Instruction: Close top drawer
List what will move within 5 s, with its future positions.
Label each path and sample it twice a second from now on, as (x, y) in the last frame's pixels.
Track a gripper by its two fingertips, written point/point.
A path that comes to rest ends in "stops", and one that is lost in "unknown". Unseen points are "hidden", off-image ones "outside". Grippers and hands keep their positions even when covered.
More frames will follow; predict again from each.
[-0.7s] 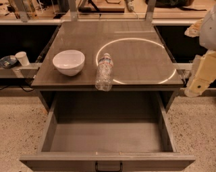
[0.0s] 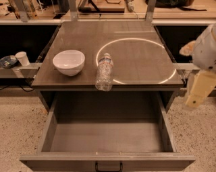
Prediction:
robot gripper: (181, 52)/(186, 107) (174, 75)/(178, 114) (167, 99)/(170, 120) (160, 119)/(161, 128) (154, 132)/(154, 138) (149, 142)/(150, 148) (143, 154)/(144, 160) (139, 164)/(140, 170) (138, 166)/(139, 171) (139, 167)/(140, 171) (140, 167)/(142, 171)

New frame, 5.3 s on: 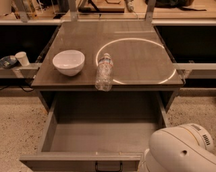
gray top drawer: (108, 130) (108, 123) (108, 119) (108, 119) (108, 119) (108, 119) (108, 105) stops
robot gripper: (140, 167)/(142, 171) (138, 154)/(144, 171) (138, 149)/(144, 171) (136, 150)/(142, 171) (135, 156)/(141, 171) (136, 154)/(138, 163) (137, 130)/(143, 169) (137, 132)/(142, 165) (139, 138)/(140, 154) (141, 137)/(142, 144) (140, 133)/(142, 139)

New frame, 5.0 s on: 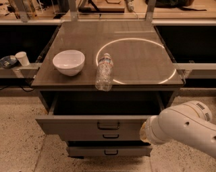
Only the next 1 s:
robot gripper: (140, 133)/(142, 139) (140, 130)/(141, 137) (140, 128)/(141, 139)

